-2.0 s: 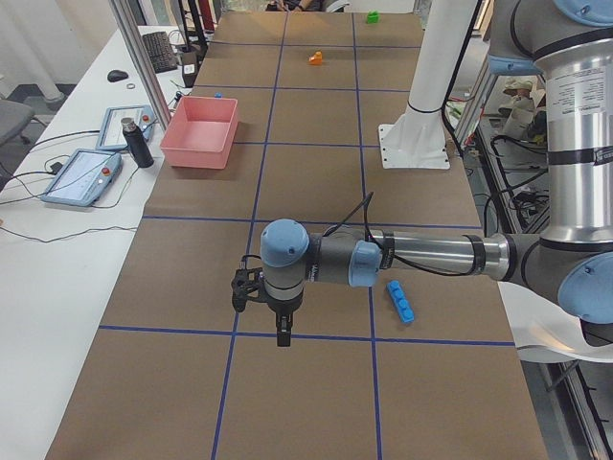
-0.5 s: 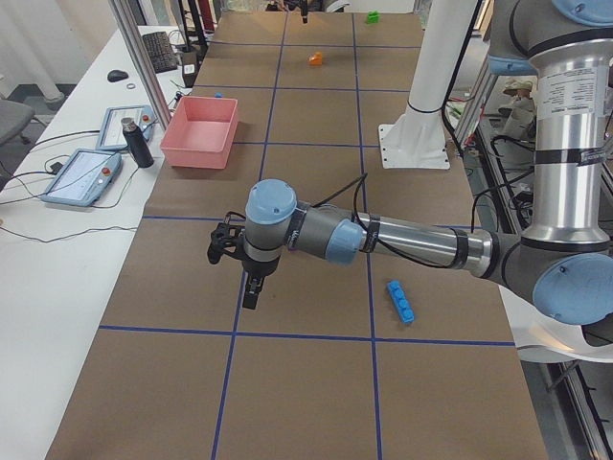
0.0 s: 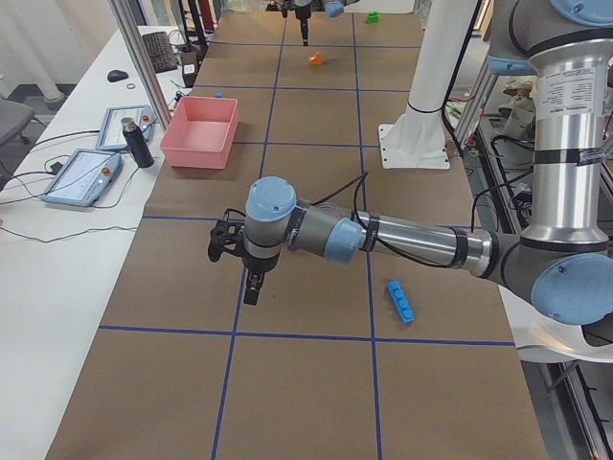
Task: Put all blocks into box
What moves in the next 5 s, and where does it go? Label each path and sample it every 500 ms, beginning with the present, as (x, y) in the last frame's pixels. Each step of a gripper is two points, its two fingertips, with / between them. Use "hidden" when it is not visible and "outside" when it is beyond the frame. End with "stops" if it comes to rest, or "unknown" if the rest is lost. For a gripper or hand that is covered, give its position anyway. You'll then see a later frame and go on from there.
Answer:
orange block: (315, 58) (315, 58) (315, 58) (315, 58) (309, 45) (304, 31) (292, 27) (278, 26) (263, 28) (250, 37) (237, 49)
robot's left gripper: (250, 300)/(258, 268) (251, 298)/(259, 265) (250, 294)/(259, 262) (250, 293)/(259, 261) (251, 284)/(260, 252) (263, 253)/(277, 226) (267, 235)/(291, 218) (276, 224)/(301, 213) (277, 227)/(301, 219) (279, 229)/(303, 220) (280, 233)/(304, 224)
robot's right gripper: (307, 46)/(307, 38) (311, 55)/(310, 47) (316, 62)/(315, 53) (318, 63)/(318, 56) (316, 57)/(316, 53) (307, 33)/(307, 30) (296, 24)/(297, 22) (281, 24)/(282, 22) (266, 29)/(267, 28) (252, 41)/(253, 39) (241, 53)/(243, 51)

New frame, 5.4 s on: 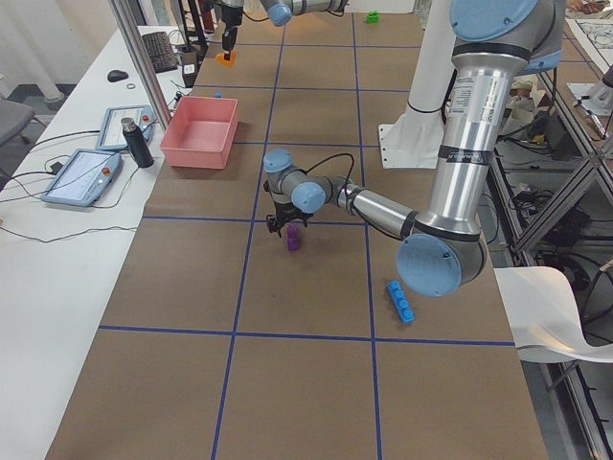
orange block: (226, 59) (225, 75) (224, 91) (223, 106) (222, 122) (221, 127) stops
purple block: (292, 238) (292, 238) (292, 238) (293, 238) (294, 238) (295, 230) (293, 205) (285, 171) (273, 138) (260, 112) (246, 103)
robot's left gripper: (281, 236)/(304, 227) (281, 238)/(305, 229) (282, 240)/(305, 231) (282, 240)/(305, 231) (284, 241)/(304, 232) (290, 236)/(299, 232) (290, 208)/(298, 204) (284, 171)/(290, 165) (274, 134)/(278, 127) (262, 119)/(266, 112) (247, 108)/(251, 101)
robot's right gripper: (228, 61)/(230, 58) (221, 81)/(223, 78) (223, 96)/(225, 92) (224, 100)/(225, 96) (216, 92)/(220, 83) (209, 68)/(215, 62) (215, 59)/(219, 50) (216, 73)/(220, 62) (216, 80)/(219, 68) (219, 94)/(221, 82) (218, 100)/(220, 88)

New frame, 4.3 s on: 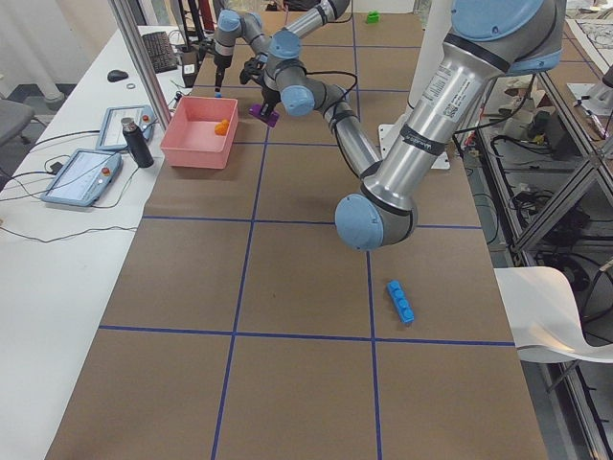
purple block: (264, 115) (249, 104) (240, 99) (232, 95) (219, 95) (207, 97) (210, 113) (212, 128) (215, 141) stops
small blue block: (218, 96) (218, 96) hidden hidden hidden (199, 70) hidden hidden hidden hidden hidden
robot's left gripper: (265, 121)/(269, 114) (252, 111)/(256, 104) (242, 105)/(246, 98) (234, 101)/(238, 94) (227, 102)/(230, 95) (208, 103)/(210, 97) (204, 117)/(207, 111) (203, 120)/(209, 106) (201, 122)/(208, 107) (211, 162)/(221, 144) (244, 197)/(255, 176)
robot's right gripper: (218, 91)/(221, 79) (218, 99)/(220, 87) (219, 102)/(221, 91) (222, 105)/(223, 96) (218, 99)/(218, 95) (203, 71)/(204, 67) (203, 57)/(204, 53) (204, 60)/(205, 56) (206, 74)/(206, 70) (208, 97)/(208, 92) (212, 108)/(211, 103)

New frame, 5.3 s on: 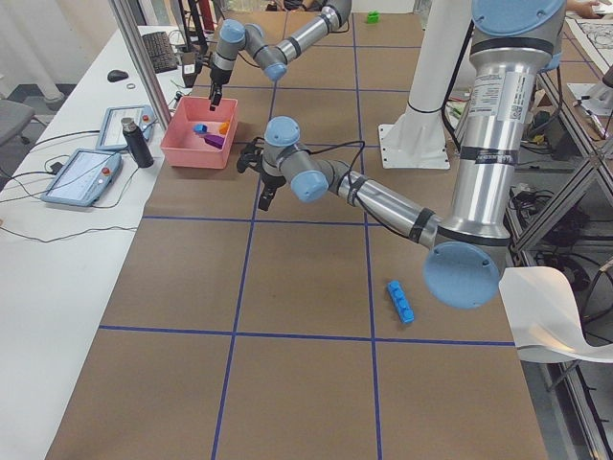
long blue block: (400, 302) (400, 302) (400, 302) (400, 302) (400, 302) (400, 302) (400, 302) (400, 302) (403, 297) (409, 283) (405, 263)
robot's left gripper: (265, 209)/(276, 187) (294, 227)/(307, 205) (324, 259)/(340, 237) (362, 283)/(379, 262) (385, 294)/(404, 274) (386, 305)/(406, 286) (390, 305)/(410, 288) (389, 303)/(409, 287) (389, 303)/(408, 288) (397, 294)/(405, 288) (400, 256)/(407, 249)
robot's right gripper: (212, 110)/(212, 101) (208, 102)/(209, 91) (220, 79)/(224, 69) (245, 55)/(248, 46) (262, 38)/(264, 31) (272, 29)/(274, 22) (276, 25)/(278, 18) (283, 19)/(283, 12) (289, 17)/(288, 10) (291, 14)/(290, 6) (300, 14)/(298, 5)

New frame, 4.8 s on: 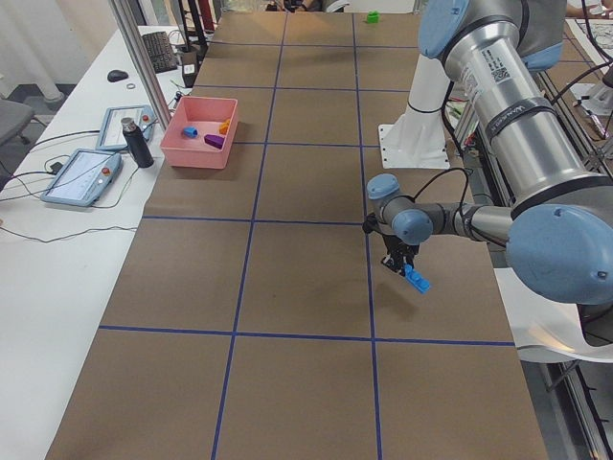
long blue block: (413, 276) (397, 250) (380, 225) (362, 208) (342, 191) (320, 172) (301, 152) (285, 131) (269, 104) (248, 93) (222, 96)
robot's left gripper: (402, 275)/(409, 269) (390, 242)/(397, 234) (371, 225)/(377, 217) (349, 206)/(354, 197) (333, 191)/(338, 182) (313, 173)/(318, 165) (292, 155)/(297, 147) (279, 137)/(284, 129) (261, 102)/(265, 94) (239, 91)/(241, 83) (217, 99)/(217, 91)
robot's right gripper: (294, 13)/(292, 5) (310, 15)/(308, 6) (333, 15)/(328, 5) (351, 14)/(345, 7) (365, 18)/(359, 11) (372, 18)/(367, 12) (374, 19)/(370, 12) (375, 19)/(371, 15) (372, 18)/(370, 15) (360, 2)/outside outside

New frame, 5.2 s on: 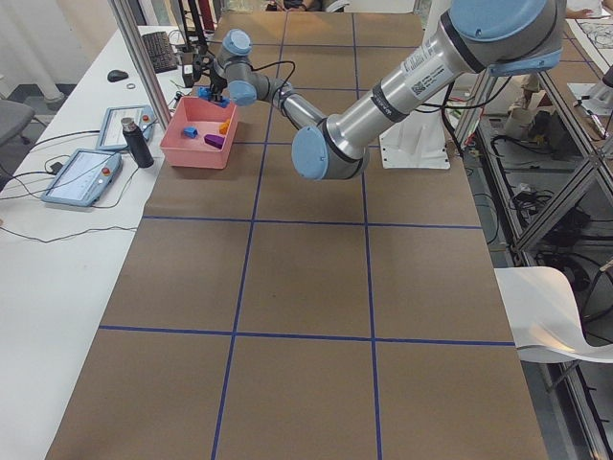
long blue block: (214, 97) (209, 125) hidden hidden hidden hidden hidden hidden hidden hidden hidden
green block: hidden hidden hidden hidden hidden (224, 62) (216, 85) (204, 108) (194, 121) stops
robot's left gripper: (211, 102)/(211, 94) (206, 119)/(203, 108) (204, 135)/(199, 113) (187, 151)/(183, 130) (179, 207)/(180, 183) (195, 260)/(204, 234) (218, 286)/(230, 259) (256, 320)/(268, 290) (283, 331)/(294, 300) (292, 324)/(302, 292) (295, 324)/(305, 290)
robot's right gripper: outside outside outside outside (245, 26)/(244, 23) (223, 61)/(223, 57) (212, 90)/(212, 86) (210, 98)/(212, 91) (221, 70)/(223, 59) (254, 40)/(252, 29) (277, 21)/(274, 12)

